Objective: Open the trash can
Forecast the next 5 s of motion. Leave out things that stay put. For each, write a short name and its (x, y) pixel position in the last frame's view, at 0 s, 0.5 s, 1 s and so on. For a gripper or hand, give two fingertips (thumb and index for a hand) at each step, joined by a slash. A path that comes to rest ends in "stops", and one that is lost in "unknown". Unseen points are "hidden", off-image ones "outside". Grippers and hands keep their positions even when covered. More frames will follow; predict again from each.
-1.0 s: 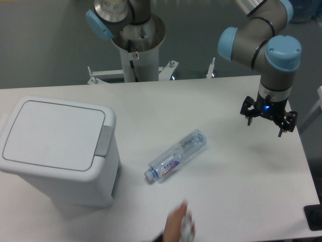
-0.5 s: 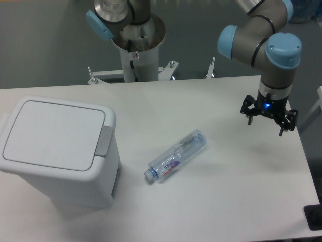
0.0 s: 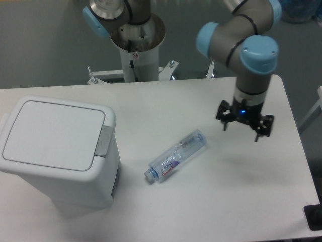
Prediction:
clear plastic bottle: (177, 156) (177, 156) (177, 156) (177, 156) (177, 156) (176, 156) (168, 161) (164, 163) stops
human hand: outside (171, 206)/(187, 203) (179, 178)/(192, 172) (177, 182)/(190, 175) (176, 186)/(187, 178) (136, 180)/(148, 172) outside outside outside outside outside
gripper: (256, 139)/(227, 128) (228, 144)/(198, 134) (224, 140)/(191, 133) (204, 142)/(168, 142) (185, 144)/(149, 147) (163, 149)/(126, 151) (145, 142)/(108, 142) (143, 139)/(107, 139) (143, 141)/(107, 142) (146, 139)/(109, 139) (181, 132)/(145, 135)

